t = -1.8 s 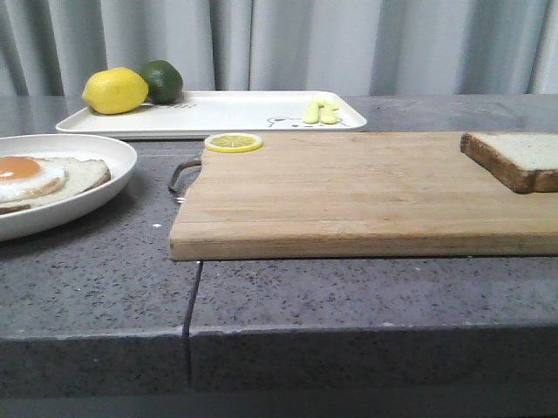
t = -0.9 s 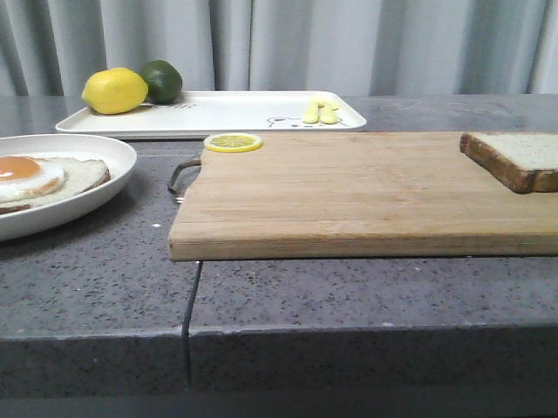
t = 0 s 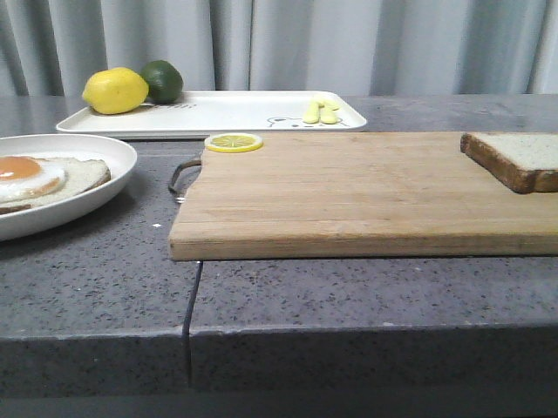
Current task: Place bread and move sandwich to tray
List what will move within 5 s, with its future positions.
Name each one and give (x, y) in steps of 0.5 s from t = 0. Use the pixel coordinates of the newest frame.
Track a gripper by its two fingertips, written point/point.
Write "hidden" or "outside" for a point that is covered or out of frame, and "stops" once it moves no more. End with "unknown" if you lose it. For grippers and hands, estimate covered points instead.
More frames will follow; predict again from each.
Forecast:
bread slice with brown crust: (518, 161) (518, 161) (518, 161) (514, 160) (504, 90) hidden hidden hidden (37, 54) (41, 94) (45, 133)
robot's right gripper: outside outside outside outside outside outside outside outside (49, 25)/(63, 41) (70, 73)/(83, 86) (83, 120)/(96, 132)

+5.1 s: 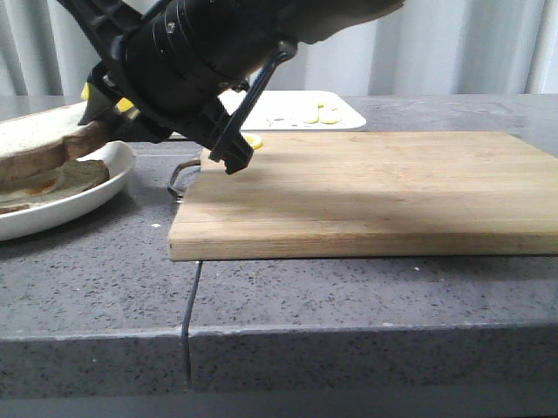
bread slice with brown crust: (45, 142) (53, 145) (58, 148) stops
robot's right gripper: (83, 120)/(96, 132) (73, 108)/(111, 143) (82, 100)/(128, 143) outside outside outside outside outside outside outside outside

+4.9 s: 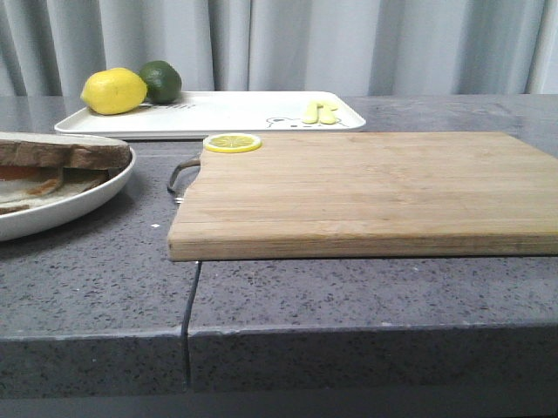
bread slice with brown crust: (61, 152) (61, 152) (61, 152) (61, 152) (61, 152) (61, 152) (61, 152) (60, 149) (69, 129) (88, 59) (133, 23)
round white plate: (52, 185) (52, 185) (52, 185) (52, 185) (52, 185) (52, 185) (52, 185) (51, 184) (60, 165) (78, 96) (113, 57)
fried egg: (24, 178) (24, 178) (24, 178) (24, 178) (24, 178) (24, 178) (24, 178) (23, 176) (38, 155) (68, 81) (121, 44)
pale bread slice: (47, 185) (47, 185) (47, 185) (47, 185) (47, 185) (47, 185) (47, 185) (46, 184) (54, 165) (70, 94) (114, 55)
robot's left gripper: outside outside outside outside outside outside outside outside outside outside (14, 53)/(15, 52)

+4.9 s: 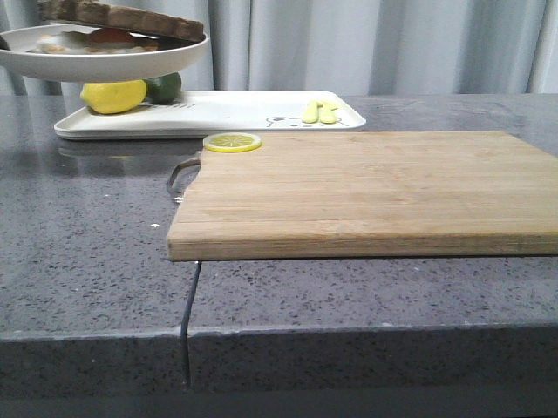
bread slice with brown crust: (122, 19) (185, 42) (217, 65) (227, 79) (234, 82) (236, 82) (239, 84) stops
round white plate: (102, 54) (165, 72) (198, 92) (210, 104) (218, 107) (221, 107) (223, 108) stops
fried egg: (110, 40) (173, 60) (205, 81) (215, 95) (223, 99) (226, 99) (228, 101) stops
pale bread slice: (103, 51) (166, 69) (199, 90) (210, 103) (218, 106) (221, 107) stops
robot's left gripper: outside (108, 70)/(109, 69) (140, 90)/(141, 89) (150, 105)/(151, 104) (161, 115)/(162, 114) (164, 119)/(165, 118) (165, 119)/(169, 114) (158, 123)/(172, 107) (143, 103)/(160, 82) (102, 9)/outside outside

